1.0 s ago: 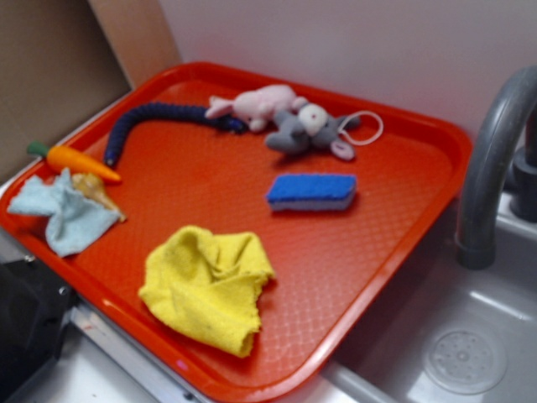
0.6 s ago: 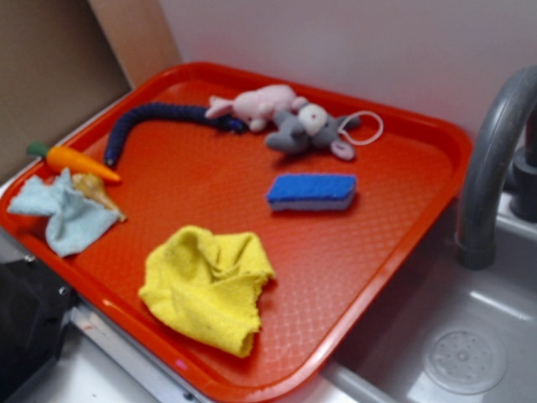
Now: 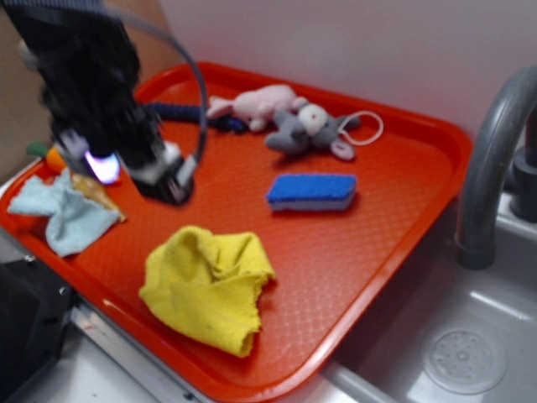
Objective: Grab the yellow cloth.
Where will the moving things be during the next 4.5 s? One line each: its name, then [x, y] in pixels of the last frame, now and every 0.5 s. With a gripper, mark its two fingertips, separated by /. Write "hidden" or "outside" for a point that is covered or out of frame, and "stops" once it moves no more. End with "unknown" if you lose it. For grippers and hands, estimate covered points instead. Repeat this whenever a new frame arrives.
yellow cloth: [208, 286] [202, 284] [197, 283] [193, 282] [196, 285] [196, 284] [194, 281] [185, 278] [153, 245] [122, 213]
black robot gripper: [174, 194]/[107, 175] [167, 217]/[122, 198] [161, 240]/[138, 221] [157, 255]/[148, 229] [167, 255]/[153, 204] [184, 274]/[178, 213] [188, 269]/[182, 220] [171, 265]/[167, 242] [142, 225]/[139, 208] [117, 186]/[114, 170]

